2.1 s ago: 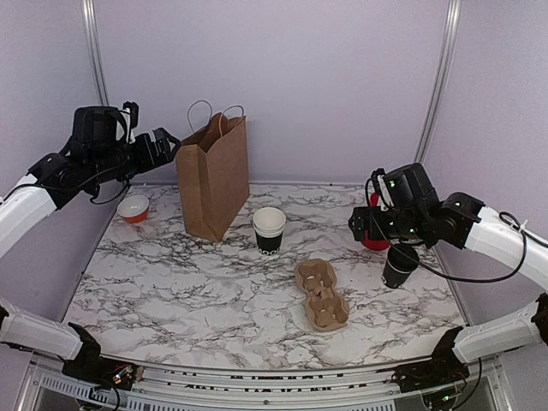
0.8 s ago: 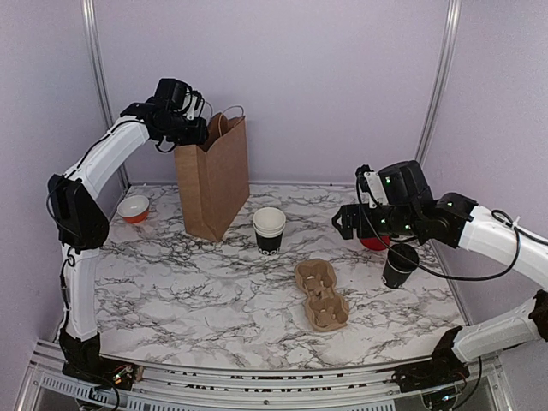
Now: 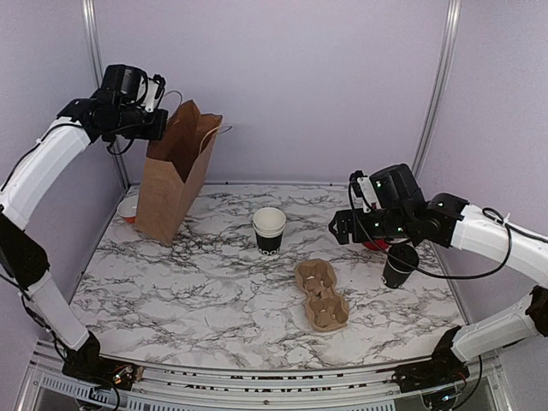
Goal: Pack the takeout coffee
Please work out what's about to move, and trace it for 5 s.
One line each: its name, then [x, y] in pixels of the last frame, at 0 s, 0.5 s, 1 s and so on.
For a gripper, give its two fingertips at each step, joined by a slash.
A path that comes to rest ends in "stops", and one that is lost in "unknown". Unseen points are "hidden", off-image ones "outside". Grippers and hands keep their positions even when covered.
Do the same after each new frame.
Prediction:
brown paper bag: [176, 171] [156, 221] [156, 223] [133, 213] [169, 257] [178, 261] [180, 258] [180, 258] [181, 254] stops
cardboard cup carrier: [321, 295] [321, 295] [321, 295] [321, 295] [321, 295] [321, 295] [308, 299] [298, 300] [296, 300] stops
robot's left gripper: [163, 128]/[163, 128] [134, 180]/[134, 180] [129, 182]/[129, 182] [129, 187]/[129, 188] [165, 230]/[166, 230] [174, 234]/[174, 234] [174, 230]/[174, 230] [174, 229]/[174, 229] [173, 226]/[173, 226] [171, 221]/[171, 221] [174, 221]/[174, 221]
robot's right gripper: [329, 227]/[361, 223] [314, 243]/[345, 235] [307, 253]/[338, 242] [303, 252]/[334, 242] [313, 270]/[343, 260] [338, 296]/[362, 291] [310, 328]/[333, 322] [295, 306]/[321, 291] [282, 304]/[300, 283] [284, 312]/[297, 294] [287, 304]/[295, 294]

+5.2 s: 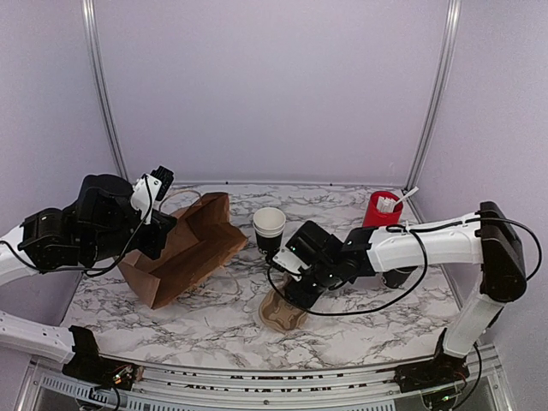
brown paper bag: [181, 250] [181, 251] [181, 251] [186, 250] [193, 248] [204, 243] [211, 242] [218, 237] [219, 235] [204, 245] [198, 249]
cardboard cup carrier: [294, 296] [295, 276] [261, 243] [234, 239] [212, 243] [209, 243] [213, 247] [214, 247] [211, 242] [200, 245] [195, 256]
robot's left gripper: [175, 221]/[175, 221] [178, 221]/[179, 221] [187, 221]/[187, 221] [190, 216]/[190, 216] [189, 213]/[189, 213] [194, 207]/[194, 207] [196, 204]/[196, 204] [204, 197]/[204, 197] [199, 194]/[200, 194] [175, 201]/[175, 201] [171, 201]/[171, 201]
robot's right gripper: [287, 299]/[296, 289] [292, 276]/[302, 267] [258, 235]/[270, 225] [211, 247]/[219, 236] [205, 243]/[213, 233] [209, 238]/[220, 228] [213, 242]/[224, 233] [213, 244]/[224, 234] [212, 242]/[224, 232] [191, 236]/[203, 225] [186, 245]/[199, 232]

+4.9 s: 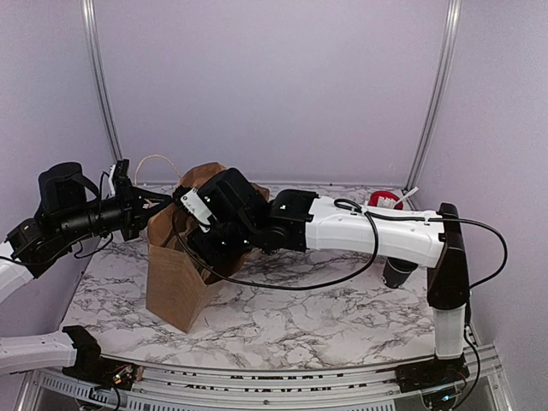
brown paper bag: [199, 249] [198, 249] [199, 248] [200, 248] [204, 244] [197, 249] [201, 244] [197, 239] [181, 216] [172, 204] [178, 207]
cardboard cup carrier: [195, 253] [194, 259] hidden hidden hidden [204, 272] hidden hidden hidden [178, 224] hidden
robot's left gripper: [171, 201]/[171, 201] [170, 200]/[170, 200] [172, 200]/[172, 200] [181, 206]/[181, 206] [185, 210]/[185, 209] [175, 200]/[176, 200] [182, 197]/[182, 197] [175, 186]/[175, 186] [150, 170]/[150, 170] [140, 163]/[140, 163] [153, 173]/[153, 173]
robot's right gripper: [189, 246]/[201, 235] [183, 248]/[202, 230] [178, 251]/[202, 228] [179, 239]/[207, 216] [184, 231]/[213, 207] [183, 209]/[214, 187] [183, 180]/[217, 163] [205, 132]/[236, 123] [238, 112]/[269, 112] [275, 157]/[309, 158] [347, 188]/[380, 192]

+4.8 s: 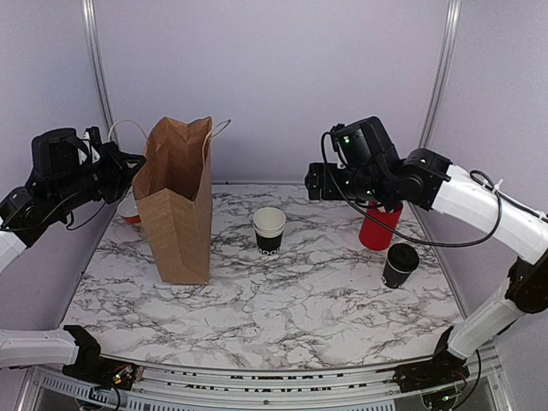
brown paper bag: [176, 201] [180, 213] [182, 222] [182, 220] [185, 221] [186, 221] [186, 221] [187, 220] [188, 220] [191, 219] [197, 214]
cardboard cup carrier: hidden hidden hidden [188, 241] [190, 242] [192, 242] [192, 242] [192, 242] [193, 241] [195, 240] [201, 235]
black lidded coffee cup: [399, 265] [399, 265] [399, 265] [399, 265] [399, 267] [399, 268] [399, 268] [400, 269] [398, 270] [376, 256] [336, 202]
robot's left gripper: [144, 160]/[144, 160] [156, 183]/[156, 182] [154, 181]/[154, 181] [154, 180]/[154, 180] [157, 181]/[157, 180] [158, 180]/[158, 180] [158, 181]/[158, 180] [160, 180]/[160, 180] [160, 180]/[161, 180] [161, 180]/[161, 180] [170, 168]/[170, 168]
robot's right gripper: [308, 180]/[343, 182] [370, 219]/[402, 221] [393, 232]/[424, 236] [396, 248]/[426, 252] [393, 247]/[420, 251] [392, 240]/[419, 244] [391, 251]/[418, 255] [393, 253]/[417, 258] [391, 256]/[414, 260] [373, 243]/[397, 245] [325, 203]/[350, 204]

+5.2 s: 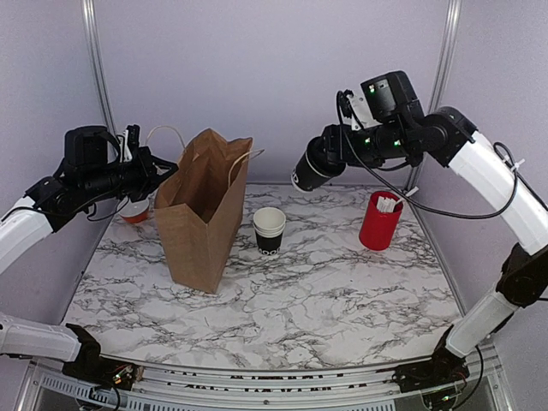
brown paper bag: [201, 212] [207, 224] [212, 228] [224, 237] [233, 226] [248, 225] [252, 228] [244, 236] [231, 242] stops
cardboard cup carrier: [204, 232] hidden [215, 246] hidden hidden hidden hidden hidden hidden hidden hidden
black lidded coffee cup: [316, 165] [280, 113] [216, 139] [227, 167] [242, 187] [247, 199] [248, 215] [248, 226] hidden hidden hidden
stack of open paper cups: [269, 230] [269, 230] [270, 230] [271, 230] [272, 230] hidden hidden [281, 229] stops
robot's left gripper: [176, 168]/[176, 168] [188, 179]/[188, 179] [192, 175]/[192, 175] [199, 187]/[199, 187] [207, 179]/[207, 179] [222, 175]/[222, 174] [204, 190]/[208, 175] [166, 195]/[174, 179] [161, 209]/[171, 194] [178, 208]/[187, 194] [193, 208]/[201, 195]
robot's right gripper: [314, 152]/[340, 155] [281, 92]/[306, 97] [224, 121]/[248, 123] [228, 154]/[253, 153] [238, 174]/[264, 172] [240, 190]/[266, 186] [235, 212]/[260, 206] [227, 224]/[252, 217] [213, 243]/[237, 233] stops

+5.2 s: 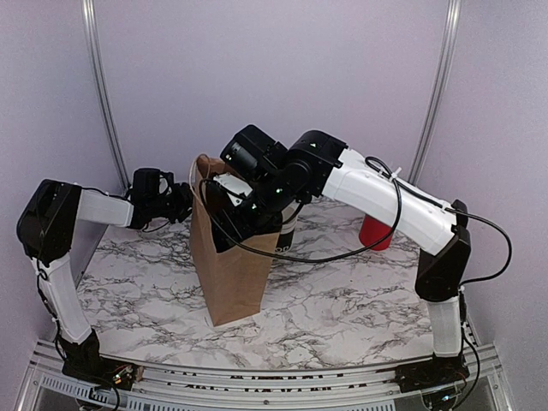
brown paper bag: [233, 242] [238, 248] [243, 255] [246, 256] stops
robot's left gripper: [196, 207]/[204, 195] [203, 227]/[211, 215] [213, 235]/[221, 224] [214, 240]/[222, 230] [214, 239]/[223, 229] [214, 235]/[222, 225] [214, 232]/[222, 222] [213, 230]/[221, 220] [190, 204]/[199, 194] [166, 197]/[174, 185] [172, 201]/[172, 193]
robot's right gripper: [216, 247]/[240, 236] [218, 243]/[242, 233] [224, 231]/[249, 223] [231, 244]/[256, 235] [236, 252]/[261, 241] [244, 266]/[267, 252] stops

